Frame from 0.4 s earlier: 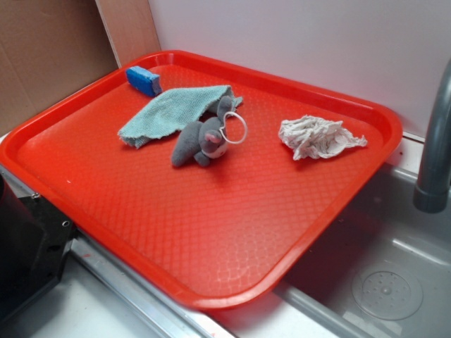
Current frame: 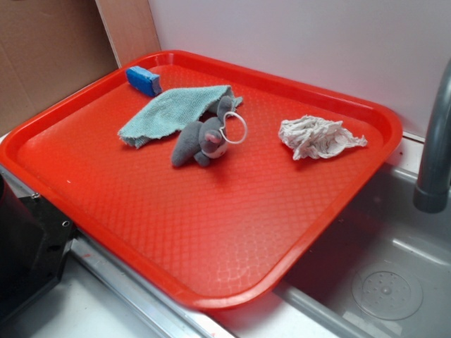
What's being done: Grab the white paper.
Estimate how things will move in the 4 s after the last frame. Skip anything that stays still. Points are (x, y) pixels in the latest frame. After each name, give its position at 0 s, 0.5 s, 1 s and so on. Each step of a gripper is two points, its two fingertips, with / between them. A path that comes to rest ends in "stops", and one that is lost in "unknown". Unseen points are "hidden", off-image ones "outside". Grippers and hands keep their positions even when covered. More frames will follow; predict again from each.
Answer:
crumpled white paper: (318, 137) (318, 137) (318, 137) (317, 137) (315, 138) (303, 139) (261, 110) (177, 46) (116, 30)
robot's right gripper: outside outside/(87, 9) (157, 28)/(194, 48) (245, 76)/(281, 99) (298, 117)/(328, 141) (306, 135)/(322, 149) (267, 125)/(277, 133) (184, 44)/(195, 50) (95, 35)/(107, 41)

